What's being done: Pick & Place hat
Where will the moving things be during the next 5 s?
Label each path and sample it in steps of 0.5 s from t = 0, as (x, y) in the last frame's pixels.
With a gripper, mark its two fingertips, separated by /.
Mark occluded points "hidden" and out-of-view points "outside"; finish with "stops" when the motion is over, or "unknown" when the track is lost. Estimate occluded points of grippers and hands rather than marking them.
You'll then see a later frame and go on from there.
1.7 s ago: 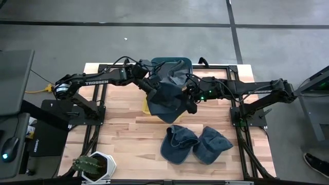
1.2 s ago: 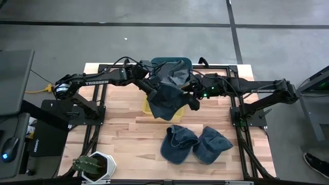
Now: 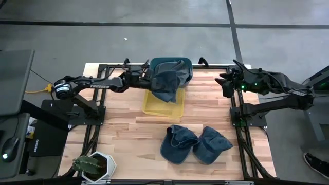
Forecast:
dark gray baseball cap: (166, 86) (164, 93) (164, 96) (166, 98) (168, 100) (167, 99) (166, 99) (165, 98) stops
robot's left gripper: (167, 86)/(167, 86) (166, 93)/(166, 93) (166, 93)/(166, 93) (172, 96)/(172, 96) (168, 101)/(168, 101) (166, 101)/(169, 102) (163, 101)/(167, 100) (159, 96)/(165, 98) (147, 91)/(153, 95) (151, 96)/(156, 101) (156, 115)/(161, 121)
robot's right gripper: (215, 80)/(219, 76) (216, 80)/(220, 76) (215, 80)/(219, 76) (213, 81)/(217, 77) (212, 82)/(216, 77) (210, 84)/(214, 80) (210, 85)/(214, 81) (210, 85)/(214, 81) (210, 85)/(214, 81) (210, 88)/(213, 84) (209, 90)/(213, 85)

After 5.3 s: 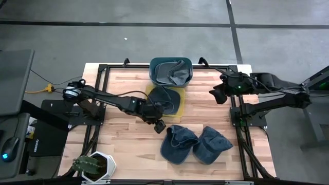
robot's left gripper: (159, 120)/(164, 126) (159, 120)/(164, 126) (160, 124)/(166, 129) (167, 124)/(173, 126) (165, 126)/(172, 127) (170, 128)/(177, 131) (165, 135)/(172, 139) (167, 137)/(174, 141) (167, 137)/(174, 141) (167, 140)/(171, 142) (170, 142)/(170, 142)
robot's right gripper: (209, 93)/(213, 89) (204, 108)/(207, 104) (205, 118)/(209, 114) (214, 128)/(217, 122) (216, 132)/(219, 127) (214, 134)/(217, 129) (213, 138)/(217, 132) stops

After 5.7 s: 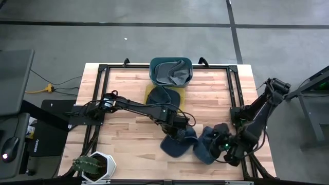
blue baseball cap: (178, 141) (179, 136) (179, 126) (182, 113) (184, 109) (184, 109) (184, 111) (184, 114) (186, 115) (190, 108) (193, 104)
robot's left gripper: (172, 134)/(172, 134) (172, 130)/(172, 130) (170, 121)/(170, 121) (171, 107)/(171, 107) (174, 106)/(174, 106) (175, 106)/(175, 106) (175, 108)/(175, 108) (171, 104)/(173, 108) (166, 95)/(169, 99) (171, 91)/(173, 94) (180, 90)/(181, 94)
robot's right gripper: (203, 140)/(206, 135) (197, 143)/(199, 139) (195, 137)/(198, 133) (188, 124)/(193, 119) (182, 116)/(186, 111) (183, 118)/(185, 116) (184, 120)/(184, 120) (188, 122)/(188, 122) (190, 125)/(190, 125) (196, 113)/(196, 112) (202, 110)/(202, 109)

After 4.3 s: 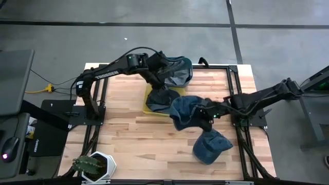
blue baseball cap: (188, 112) (192, 103) (195, 106) (193, 107) (191, 107) (190, 109) (189, 109) (187, 108) (186, 107) (186, 106) (184, 103)
robot's left gripper: (168, 92)/(170, 96) (178, 90)/(178, 93) (182, 92)/(183, 96) (189, 99)/(190, 102) (192, 107)/(193, 111) (192, 101)/(193, 105) (191, 106)/(192, 109) (191, 109)/(192, 112) (190, 109)/(191, 111) (190, 109)/(190, 109) (189, 101)/(189, 101)
robot's right gripper: (193, 119)/(194, 119) (200, 108)/(200, 108) (204, 111)/(204, 111) (202, 112)/(202, 112) (200, 109)/(200, 109) (202, 115)/(202, 114) (200, 111)/(200, 111) (197, 109)/(197, 108) (196, 108)/(196, 108) (196, 108)/(196, 108) (196, 107)/(197, 102)

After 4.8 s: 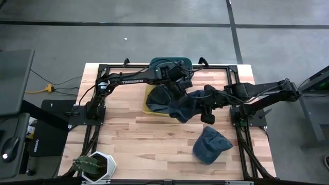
blue baseball cap: (186, 106) (182, 98) (176, 87) (171, 82) (169, 83) (167, 89) (167, 94) (168, 97) (167, 98) stops
robot's left gripper: (190, 106)/(190, 106) (186, 96)/(186, 96) (181, 85)/(181, 85) (174, 82)/(174, 82) (168, 82)/(168, 82) (167, 90)/(167, 90) (167, 92)/(167, 92) (171, 97)/(171, 97) (170, 99)/(171, 99) (170, 101)/(173, 99) (171, 100)/(174, 98)
robot's right gripper: (196, 109)/(196, 106) (199, 98)/(201, 93) (205, 93)/(209, 88) stops

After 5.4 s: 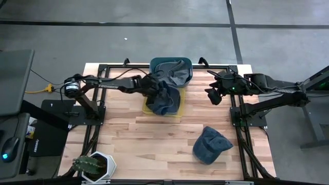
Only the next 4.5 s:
robot's left gripper: (162, 96)/(168, 97) (151, 88)/(158, 91) (153, 103)/(159, 107) (156, 111)/(161, 117) (160, 117)/(165, 123) (158, 109)/(163, 114) (159, 110)/(164, 116) (162, 99)/(167, 105) (163, 80)/(169, 85) (163, 86)/(169, 91)

